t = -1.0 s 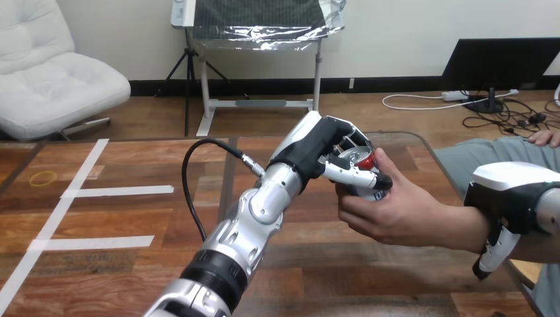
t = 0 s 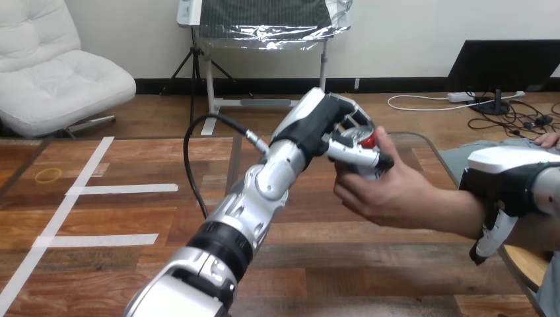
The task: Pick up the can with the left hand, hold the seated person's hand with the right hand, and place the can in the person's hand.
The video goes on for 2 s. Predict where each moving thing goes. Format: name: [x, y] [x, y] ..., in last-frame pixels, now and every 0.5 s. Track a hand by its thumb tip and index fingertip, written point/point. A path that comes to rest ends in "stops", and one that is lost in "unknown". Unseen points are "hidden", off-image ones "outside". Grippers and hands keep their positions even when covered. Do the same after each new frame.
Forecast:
red and silver can: [364, 152] [368, 143] [372, 134] [375, 131] [377, 133]
left robot hand: [390, 163]/[374, 129] [396, 154]/[380, 119] [401, 145]/[385, 110] [405, 141]/[388, 105] [408, 147]/[400, 110]
right robot hand: [476, 261]/[467, 196] [477, 258]/[467, 192] [478, 256]/[466, 188] [482, 256]/[466, 187] [481, 254]/[459, 182]
human hand: [380, 129]/[338, 163] [385, 120]/[341, 153] [390, 110]/[344, 144] [394, 107]/[346, 140] [395, 109]/[349, 140]

